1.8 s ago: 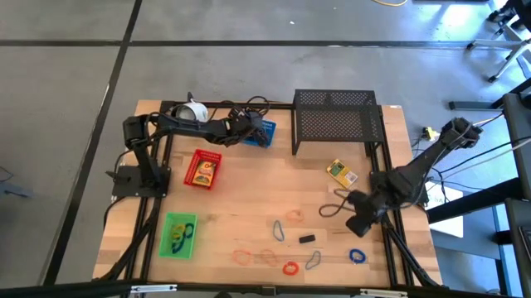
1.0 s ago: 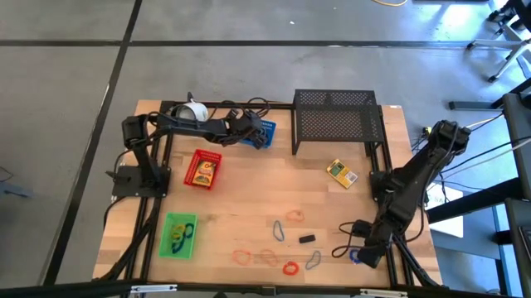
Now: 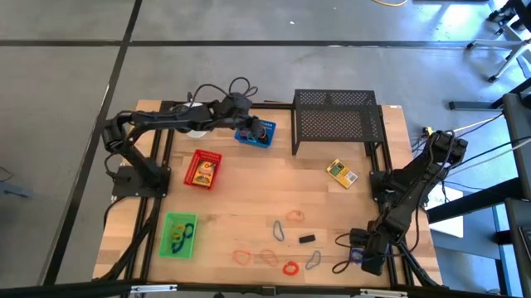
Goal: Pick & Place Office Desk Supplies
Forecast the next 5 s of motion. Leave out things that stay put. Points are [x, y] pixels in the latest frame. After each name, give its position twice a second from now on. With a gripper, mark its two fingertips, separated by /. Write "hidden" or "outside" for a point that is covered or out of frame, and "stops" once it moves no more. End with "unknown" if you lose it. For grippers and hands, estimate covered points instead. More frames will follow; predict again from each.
blue hair tie: [358, 256] [356, 255] hidden hidden hidden [344, 242] [328, 203] [313, 178] [304, 168] [302, 160] [301, 156]
robot's left gripper: [257, 121]/[263, 124] [272, 115]/[276, 119] [278, 128]/[280, 135] [278, 131]/[281, 138] [278, 132]/[281, 139] [279, 136]/[281, 142] [280, 145]/[282, 153] [285, 158]/[287, 167] [290, 170]/[292, 182] [299, 157]/[303, 168] [300, 154]/[302, 159]
robot's right gripper: [368, 264]/[369, 252] [361, 256]/[363, 247] [353, 248]/[350, 239] [355, 248]/[351, 241] [353, 246]/[351, 241] [348, 243]/[348, 242] [328, 197]/[328, 196] [314, 174]/[315, 173] [305, 164]/[305, 163] [304, 156]/[305, 155] [304, 153]/[304, 152]

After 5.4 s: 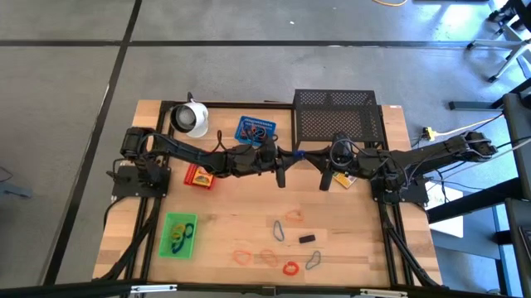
blue hair tie: [300, 155] [296, 167] [241, 199] hidden hidden hidden hidden hidden hidden [182, 231] [182, 231]
orange rubber band: [295, 216] [295, 216] [295, 216] [295, 216] [295, 216] [295, 216] [295, 216] [295, 216] [291, 212] [278, 198] [258, 174]
robot's left gripper: [302, 155]/[302, 156] [297, 167]/[297, 167] [242, 200]/[242, 201] [194, 232]/[195, 233] [177, 232]/[178, 233] [176, 229]/[181, 234] [168, 236]/[173, 241] [189, 234]/[192, 236] [224, 204]/[226, 206] [229, 189]/[232, 195] [233, 176]/[240, 187]
robot's right gripper: [303, 155]/[304, 153] [301, 163]/[304, 154] [306, 186]/[307, 178] [307, 208]/[307, 199] [306, 216]/[305, 207] [303, 216]/[301, 207] [301, 217]/[298, 207] [299, 213]/[297, 207] [299, 212]/[299, 212] [278, 193]/[278, 193] [256, 167]/[256, 167]

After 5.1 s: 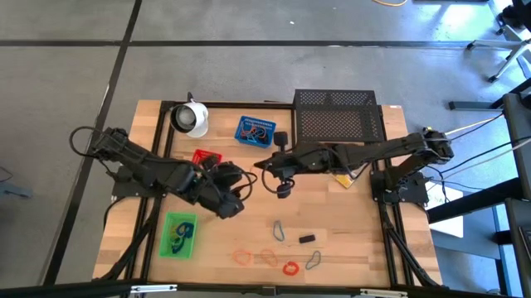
orange rubber band: [254, 170] [254, 170] hidden hidden hidden hidden hidden hidden [254, 133] stops
robot's left gripper: [236, 175]/[242, 186] [248, 167]/[254, 179] [257, 164]/[260, 170] [258, 168]/[258, 169] [259, 158]/[259, 158] [253, 132]/[254, 132] [255, 124]/[255, 124] [256, 125]/[256, 125] [255, 127]/[256, 127] [254, 126]/[258, 130] [255, 120]/[260, 123]
robot's right gripper: [255, 165]/[255, 165] [254, 165]/[254, 165] [254, 165]/[254, 165] [254, 168]/[254, 165] [276, 168]/[276, 153] [301, 165]/[301, 151] [321, 168]/[325, 157] [334, 180]/[341, 173] [328, 168]/[337, 167] stops

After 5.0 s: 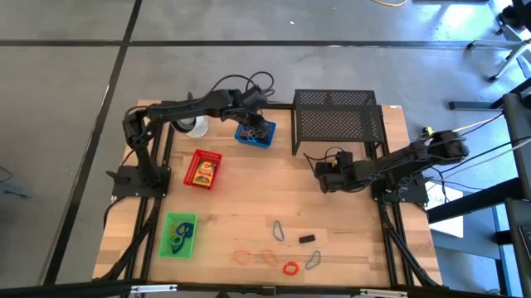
robot's right gripper: [326, 166]/[336, 167] [326, 170]/[331, 170] [328, 178]/[329, 178] [326, 191]/[327, 190] [321, 191]/[326, 187] [322, 188]/[327, 182] [330, 185]/[330, 185] [325, 189]/[325, 189] [330, 191]/[330, 191] [329, 188]/[335, 183] [334, 187]/[340, 181]

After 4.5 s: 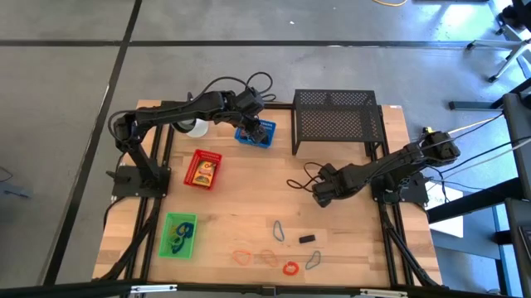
yellow crayon box: hidden hidden hidden hidden hidden hidden hidden [302, 179] [294, 174] [288, 175] [251, 166]
robot's left gripper: [255, 122]/[258, 125] [255, 122]/[258, 125] [255, 122]/[258, 125] [255, 122]/[258, 125] [257, 127]/[259, 131] [259, 150]/[259, 155] [281, 164]/[280, 178] [296, 167]/[294, 181] [296, 171]/[294, 182] [295, 176]/[295, 177] [272, 163]/[272, 165]
robot's right gripper: [329, 188]/[335, 183] [334, 187]/[340, 181] [333, 186]/[336, 182] [335, 185]/[335, 185] [327, 187]/[327, 186] [323, 184]/[323, 184] [315, 181]/[315, 181] [306, 177]/[306, 177] [300, 172]/[300, 172] [300, 173]/[300, 172] [311, 183]/[311, 171]

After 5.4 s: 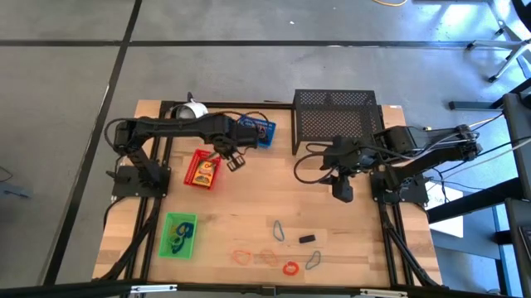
yellow crayon box: [215, 156] [204, 154] [198, 162] [199, 170] [200, 171] [200, 172] [201, 172] stops
robot's left gripper: [225, 148]/[226, 150] [214, 146]/[216, 147] [207, 155]/[208, 155] [201, 162]/[203, 163] [199, 164]/[201, 165] [198, 165]/[201, 166] [201, 166]/[207, 168] [216, 163]/[222, 164] [247, 168]/[252, 170] [250, 173]/[254, 175] [249, 178]/[252, 181]
robot's right gripper: [320, 182]/[321, 170] [318, 175]/[321, 164] [319, 178]/[321, 167] [319, 178]/[321, 167] [319, 178]/[321, 166] [319, 177]/[321, 166] [326, 198]/[326, 187] [325, 207]/[322, 196] [320, 234]/[312, 225] [313, 244]/[306, 234] [307, 244]/[301, 234]

